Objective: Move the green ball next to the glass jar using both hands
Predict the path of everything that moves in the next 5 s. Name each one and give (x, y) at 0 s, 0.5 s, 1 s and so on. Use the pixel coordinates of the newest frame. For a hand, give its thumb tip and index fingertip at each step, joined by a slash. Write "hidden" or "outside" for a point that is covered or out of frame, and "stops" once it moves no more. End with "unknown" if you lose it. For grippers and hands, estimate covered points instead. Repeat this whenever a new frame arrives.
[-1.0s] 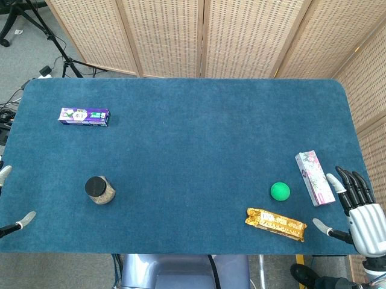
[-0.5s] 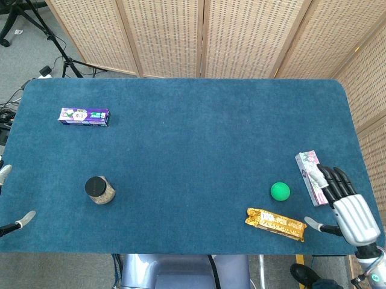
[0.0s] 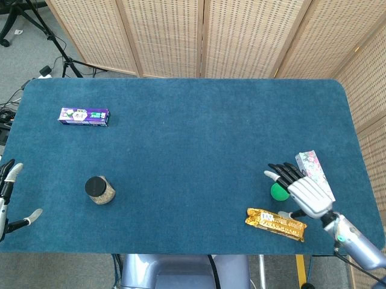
green ball: (280, 191) (280, 191) (275, 191) (247, 193) (195, 201) (177, 207) hidden (193, 193) (195, 197) stops
left robot hand: (41, 210)/(22, 164) (40, 207)/(20, 161) (42, 208)/(22, 162) (41, 207)/(20, 161) (40, 207)/(19, 161) (38, 207)/(17, 160) (38, 206)/(17, 159) (51, 206)/(37, 159) (90, 206)/(94, 163) (143, 215)/(167, 180) (174, 213)/(203, 183)
right robot hand: (279, 213)/(265, 172) (285, 202)/(268, 167) (273, 203)/(265, 178) (244, 205)/(237, 183) (195, 213)/(181, 189) (177, 218)/(162, 195) (182, 214)/(165, 192) (231, 200)/(215, 164) (308, 197)/(318, 151) (329, 207)/(347, 161) (326, 211)/(343, 164)

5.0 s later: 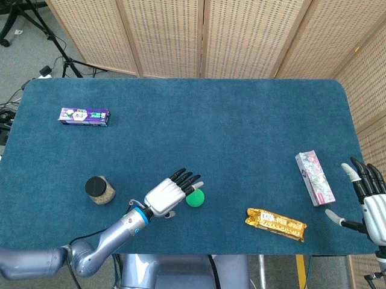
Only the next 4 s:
green ball: (195, 197) (195, 197) (194, 196) (157, 185) (137, 187) (130, 191) stops
left robot hand: (174, 213)/(203, 183) (185, 209)/(209, 182) (188, 205)/(204, 184) (151, 196)/(167, 171) (132, 197)/(145, 172) (125, 201)/(139, 177) (122, 204)/(137, 178) (120, 204)/(137, 174) (119, 204)/(139, 169)

